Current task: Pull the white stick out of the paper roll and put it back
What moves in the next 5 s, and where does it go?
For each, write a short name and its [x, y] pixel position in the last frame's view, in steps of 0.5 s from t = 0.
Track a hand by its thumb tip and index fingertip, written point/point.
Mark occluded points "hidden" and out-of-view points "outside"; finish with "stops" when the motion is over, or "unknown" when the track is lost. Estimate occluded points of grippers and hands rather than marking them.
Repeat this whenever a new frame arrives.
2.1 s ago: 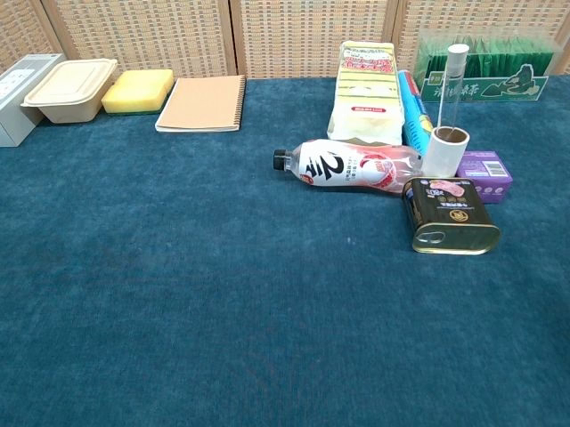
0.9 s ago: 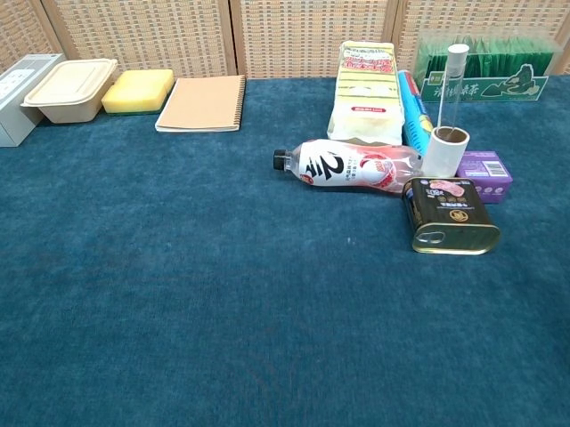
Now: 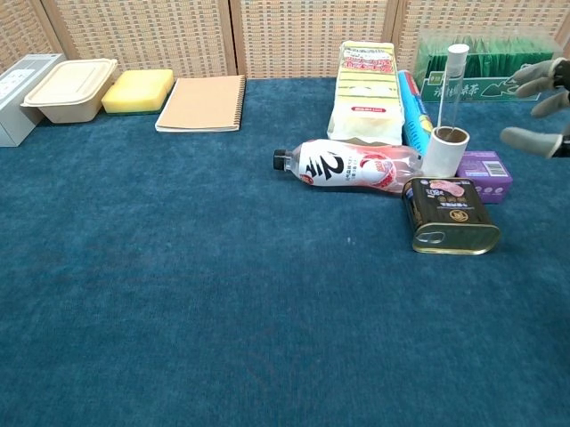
five-fingered robot hand: [502, 135]/[514, 77] [462, 130]/[478, 65] [439, 120]/[453, 60] [440, 120]/[445, 68] [445, 118]/[447, 73] [443, 126]/[437, 91] [443, 127]/[436, 99] [443, 128]/[438, 107] stops

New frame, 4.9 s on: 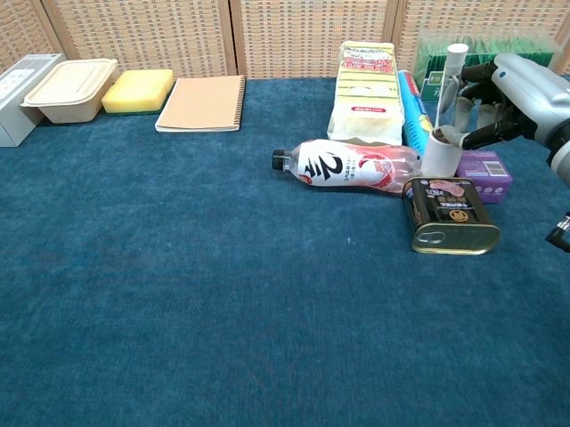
clear test tube with white cap: [446, 107] [449, 101] [459, 85] [472, 70] [486, 61] [499, 54] [505, 53] [514, 52] [519, 50] [528, 43] [545, 25]
five-fingered robot hand: [441, 129]/[440, 111] [443, 124]/[442, 105] [452, 106]/[451, 89] [466, 88]/[464, 71] [482, 81]/[480, 62] [494, 72]/[491, 53] [501, 71]/[496, 52] [513, 68]/[507, 50] [525, 55]/[518, 36] [536, 42]/[529, 24] outside

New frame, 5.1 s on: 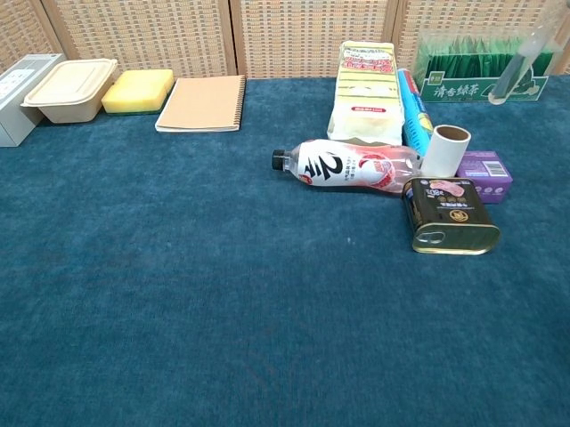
clear test tube with white cap: [549, 21] [568, 48] [568, 86] [568, 97] [567, 76] [566, 44] [499, 38] [481, 42] [477, 46] [480, 52] [482, 57]
five-fingered robot hand: outside outside outside outside outside outside [520, 14]/[512, 2] [495, 23]/[486, 11] [489, 29]/[481, 18] [490, 39]/[483, 28] [490, 52]/[482, 41]

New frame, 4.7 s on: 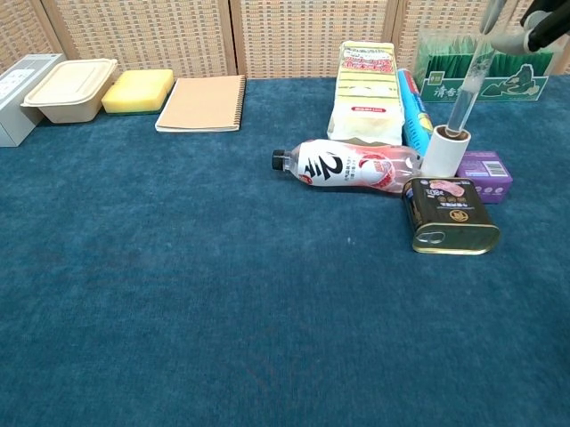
clear test tube with white cap: [481, 53] [483, 59] [480, 62] [478, 67] [476, 72] [468, 78] [465, 87] [466, 91] [463, 100] [452, 111] [453, 112]
five-fingered robot hand: [492, 43]/[484, 32] [490, 57]/[481, 47] [484, 65]/[476, 55] [479, 74]/[472, 65] [474, 84]/[467, 76] [464, 93]/[458, 85] [460, 103]/[453, 93] [462, 109]/[454, 99] [460, 115]/[455, 106] [451, 111]/[462, 96] [472, 103]/[477, 87]

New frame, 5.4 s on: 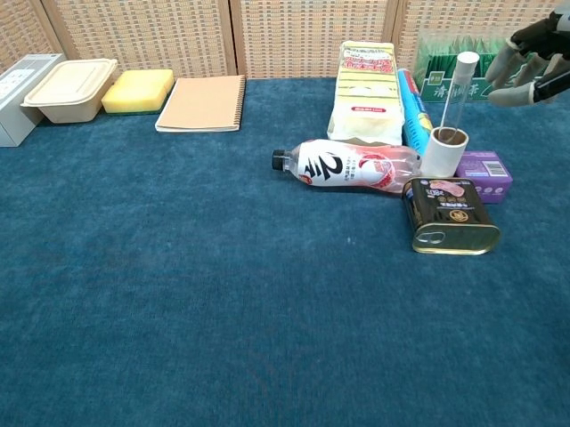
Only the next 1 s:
five-fingered robot hand: [489, 97]/[488, 79] [542, 101]/[537, 78] outside

